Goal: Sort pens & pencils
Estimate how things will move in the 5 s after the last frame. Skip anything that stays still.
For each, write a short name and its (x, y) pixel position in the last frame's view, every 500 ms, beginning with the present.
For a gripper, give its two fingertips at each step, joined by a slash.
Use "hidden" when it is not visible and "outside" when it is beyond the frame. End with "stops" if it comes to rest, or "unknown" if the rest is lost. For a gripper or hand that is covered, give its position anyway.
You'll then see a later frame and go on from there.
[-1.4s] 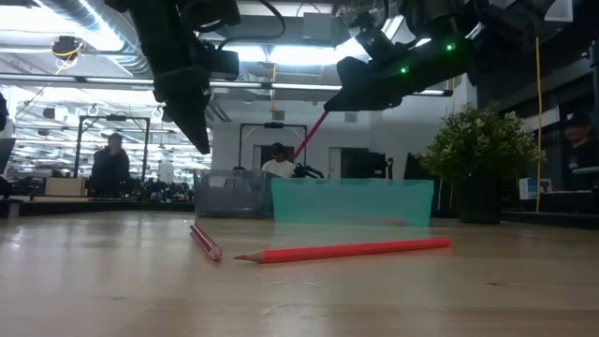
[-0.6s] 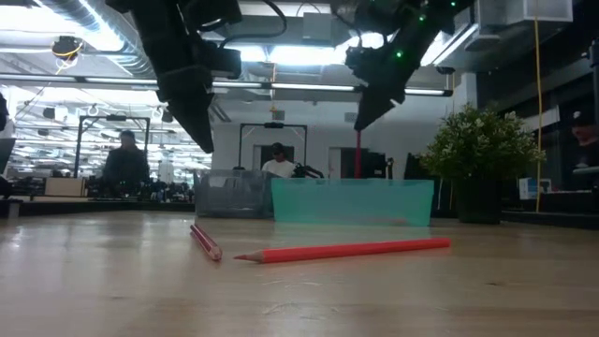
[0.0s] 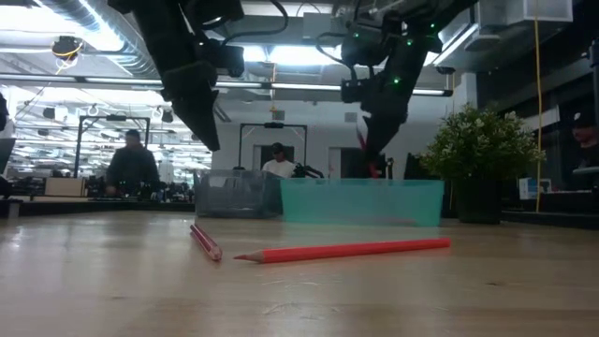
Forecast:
magenta pencil: (370, 164) (372, 182) (374, 200) (376, 218) stops
teal plastic bin: (361, 201) (367, 202) (373, 202) (379, 202) stops
robot's left gripper: (214, 150)/(215, 150) (214, 150)/(215, 150) (217, 146)/(219, 149) (227, 141)/(223, 142) (210, 145)/(194, 144) (209, 168)/(189, 169) (210, 211)/(186, 217) (216, 210)/(193, 217) (211, 224)/(183, 230) (209, 255)/(181, 260) (208, 258)/(181, 260)
robot's right gripper: (369, 163)/(369, 163) (369, 166)/(370, 166) (360, 149)/(362, 148) (355, 132)/(356, 133) (359, 105)/(358, 108) (354, 139)/(353, 139) (364, 117)/(361, 121) (381, 95)/(376, 102) (383, 93)/(378, 99) (380, 88)/(375, 95) (380, 89)/(375, 95)

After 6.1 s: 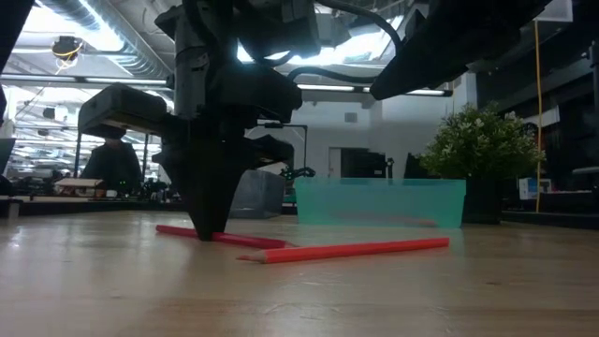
crimson pencil: (225, 238) (223, 230) (221, 223) (234, 174) (240, 133) (243, 93) (256, 80) (270, 73) stops
robot's left gripper: (196, 259)/(193, 259) (203, 246)/(201, 245) (205, 222)/(202, 222) (222, 178)/(220, 178) (229, 138)/(228, 138) (240, 97)/(239, 97) (256, 88)/(255, 88) (269, 80)/(267, 80) stops
robot's right gripper: (381, 89)/(376, 96) (385, 96)/(380, 102) (393, 110)/(389, 113) (407, 113)/(403, 115) (410, 113)/(406, 115) (350, 93)/(353, 93) (309, 78)/(315, 79) (305, 74)/(312, 75) (288, 74)/(295, 77) (286, 67)/(304, 72) (272, 57)/(287, 63)

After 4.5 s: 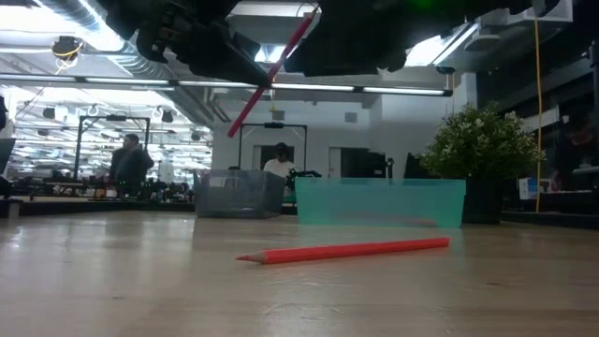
crimson pencil: (273, 72) (272, 71) (271, 71) (271, 72) (285, 70) (319, 71) (344, 89) (355, 116) (370, 135) (391, 151) (406, 162)
robot's left gripper: (269, 83)/(267, 82) (268, 80)/(267, 80) (268, 80)/(267, 80) (267, 82)/(266, 82) (271, 87)/(267, 85) (267, 106)/(262, 106) (258, 117)/(252, 117) stops
robot's right gripper: (286, 67)/(304, 72) (272, 57)/(287, 63) (263, 52)/(272, 58) (265, 57)/(267, 58) (272, 59)/(274, 60) (315, 57)/(317, 57) (340, 76)/(342, 76) (347, 106)/(349, 105) (358, 123)/(359, 122) (381, 140)/(382, 139) (397, 146)/(398, 145)

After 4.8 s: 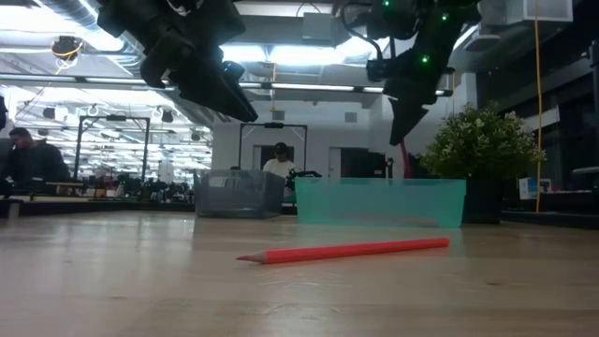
crimson pencil: (405, 158) (407, 168) (399, 200) (393, 219) stops
robot's left gripper: (255, 119)/(250, 120) (255, 120)/(250, 120) (255, 120)/(250, 119) (256, 119)/(252, 118) (255, 103)/(250, 98) (288, 105)/(286, 99) (328, 143)/(329, 138) (323, 197)/(330, 196) (337, 201)/(349, 198) (333, 224)/(345, 226) (317, 284)/(331, 291)
robot's right gripper: (393, 143)/(393, 143) (397, 153)/(397, 153) (388, 159)/(389, 158) (374, 154)/(376, 153) (350, 121)/(353, 122) (381, 99)/(380, 102) (404, 95)/(403, 98) (433, 76)/(428, 82) (456, 59)/(448, 67) stops

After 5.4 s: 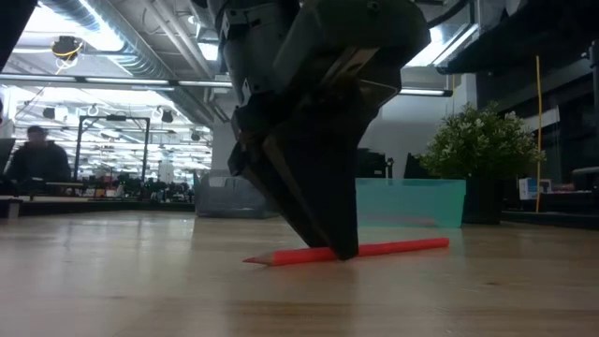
orange-red pencil: (347, 252) (348, 252) (351, 253) (351, 253) (367, 251) (372, 251) (378, 252) (374, 231) (368, 206) (340, 105) (335, 76)
robot's left gripper: (323, 282)/(338, 286) (326, 279)/(342, 283) (336, 288)/(352, 294) (331, 292)/(345, 299) (330, 296)/(333, 297) (330, 298)/(331, 299) (335, 289)/(336, 290) (339, 255)/(340, 255) (339, 207)/(340, 207) (320, 85)/(320, 84) (323, 78)/(324, 78)
robot's right gripper: (460, 61)/(451, 69) (460, 62)/(452, 70) (460, 62)/(452, 70) (462, 62)/(453, 70) (463, 62)/(453, 70) (463, 62)/(453, 70) (463, 62)/(454, 70) (466, 74)/(457, 81) (467, 76)/(458, 83) (466, 79)/(459, 85) (499, 27)/(485, 38)

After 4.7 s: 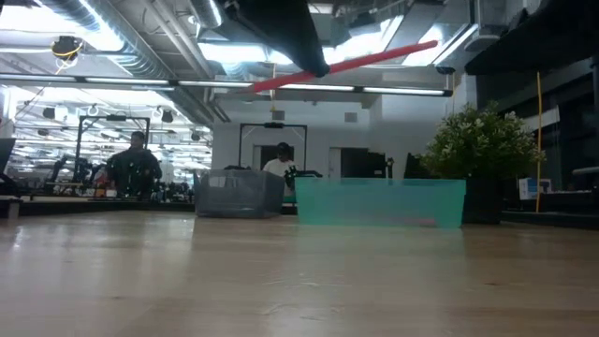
orange-red pencil: (332, 68) (337, 81) (366, 56) (393, 46) (416, 215) (374, 241) (374, 241) (377, 241) (382, 241) (361, 239) (355, 238)
robot's left gripper: (319, 73)/(319, 73) (327, 84)/(327, 84) (353, 59)/(353, 59) (377, 52)/(377, 52) (382, 52)/(383, 51) (373, 62)/(373, 62) (300, 187)/(300, 188) (321, 199)/(318, 202) (337, 230)/(329, 235) (331, 254)/(324, 259) (322, 265)/(321, 266)
robot's right gripper: (476, 66)/(467, 72) (506, 27)/(491, 39) (497, 43)/(483, 57) (471, 36)/(458, 50) (450, 18)/(432, 39) (452, 26)/(434, 45) (460, 53)/(439, 69) (452, 63)/(433, 77) (435, 76)/(420, 88) (431, 82)/(418, 93) (431, 83)/(418, 93)

